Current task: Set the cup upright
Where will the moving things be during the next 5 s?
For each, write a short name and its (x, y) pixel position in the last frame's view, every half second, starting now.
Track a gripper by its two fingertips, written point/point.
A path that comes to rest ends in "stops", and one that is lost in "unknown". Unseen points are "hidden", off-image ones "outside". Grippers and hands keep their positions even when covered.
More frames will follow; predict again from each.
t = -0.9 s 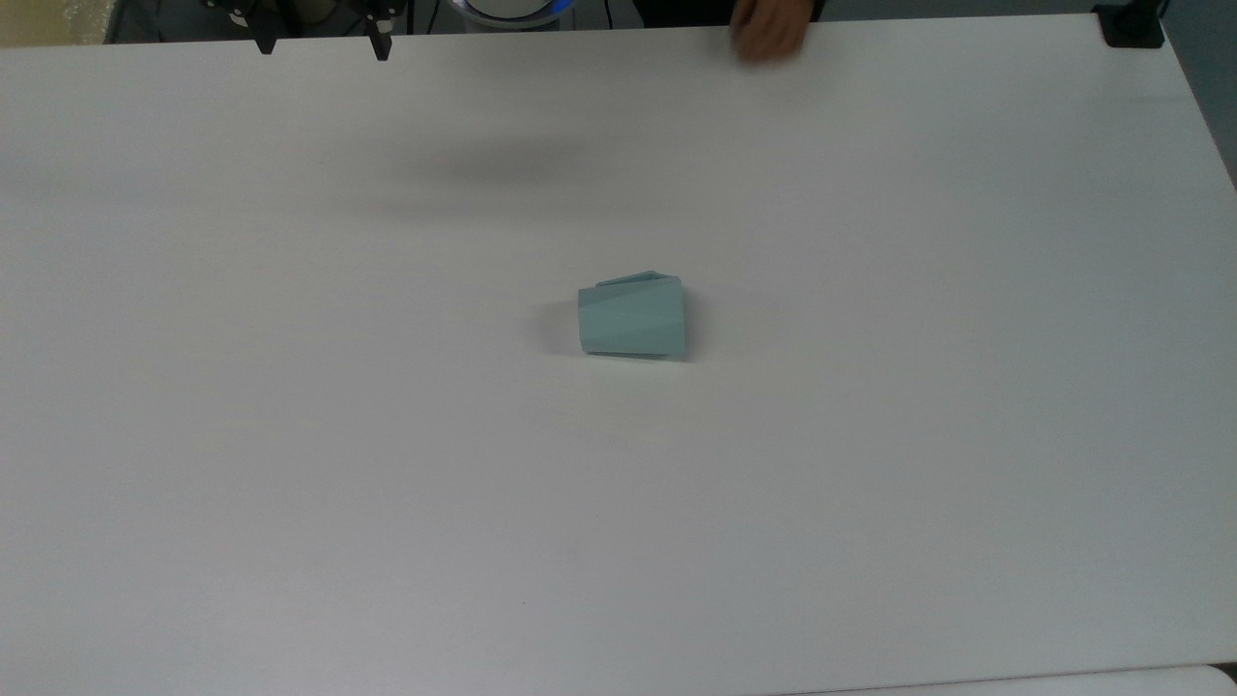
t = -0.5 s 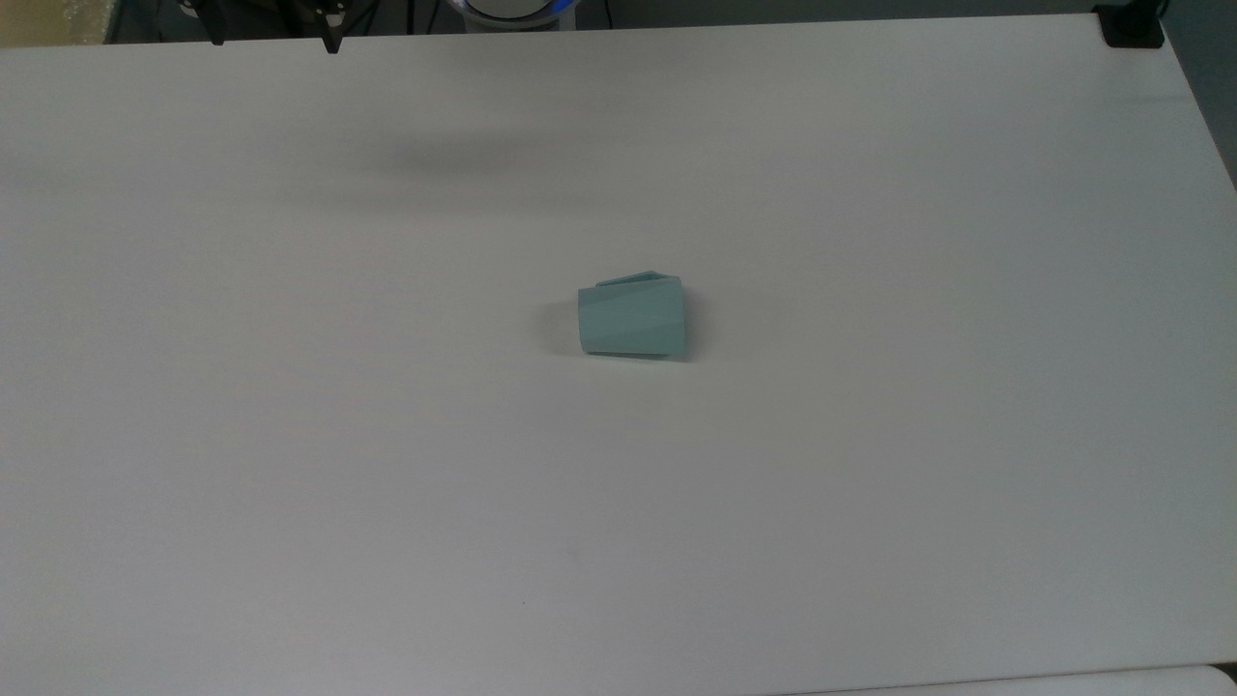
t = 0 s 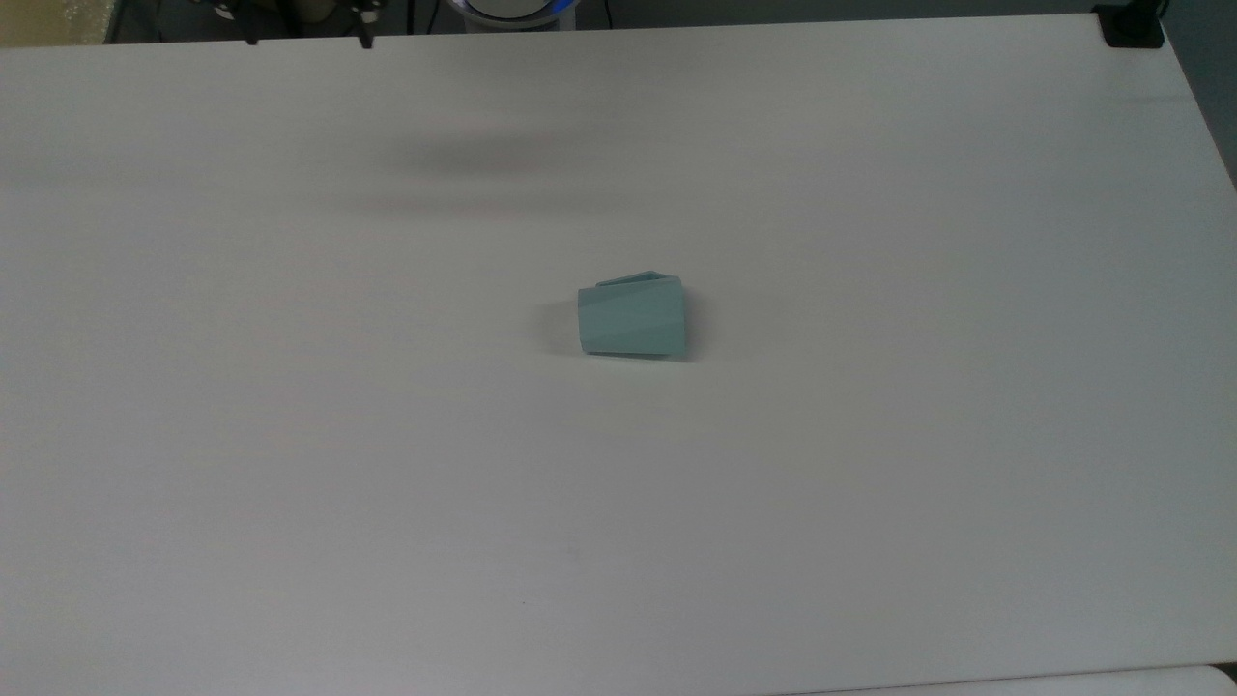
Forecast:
robot gripper: (251, 43)/(367, 46) (417, 89)/(536, 97) (588, 172)/(678, 195) (661, 184)/(723, 220) (702, 230)/(744, 267) (703, 249)/(740, 284) (677, 267)/(711, 302) (658, 280)/(693, 312) (630, 288)/(665, 317) (619, 300)/(628, 309) (618, 300)/(624, 305)

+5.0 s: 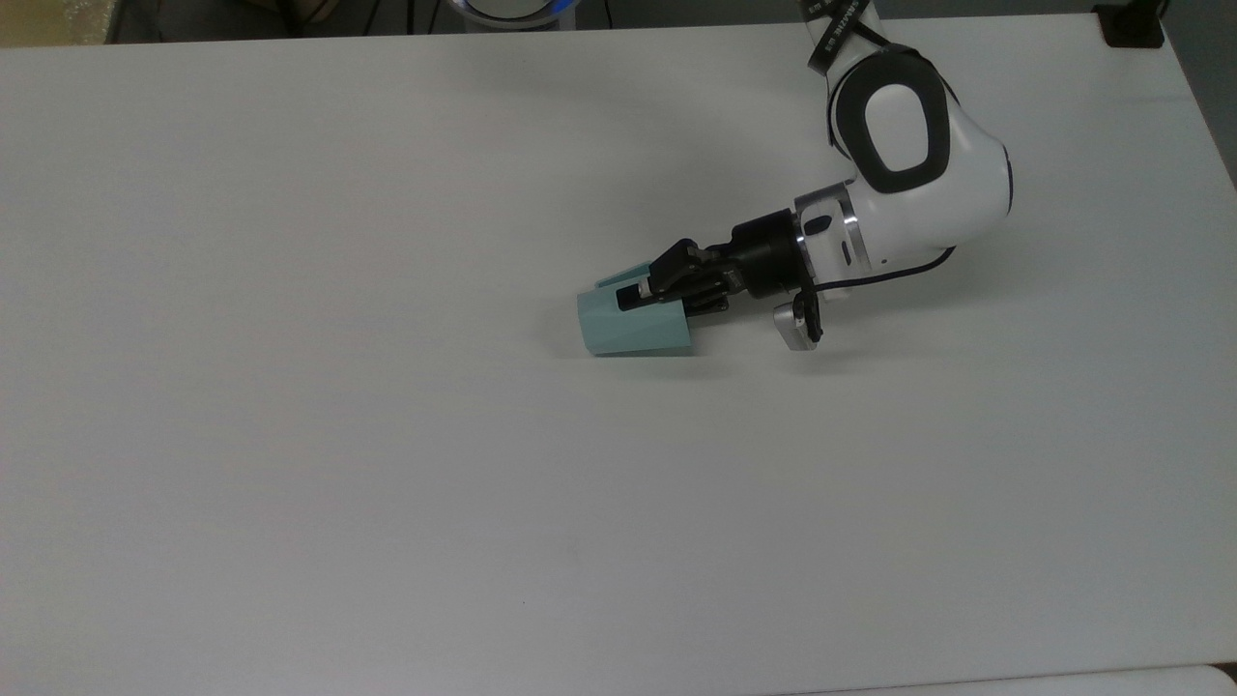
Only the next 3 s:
teal faceted cup: (636, 313) (607, 263) (524, 241) (496, 260) stops
robot gripper: (618, 300)/(624, 305) (574, 247)/(580, 253) (526, 239)/(532, 242) (507, 255)/(514, 256) (508, 259)/(515, 259) (476, 257)/(519, 265) (402, 204)/(493, 223)

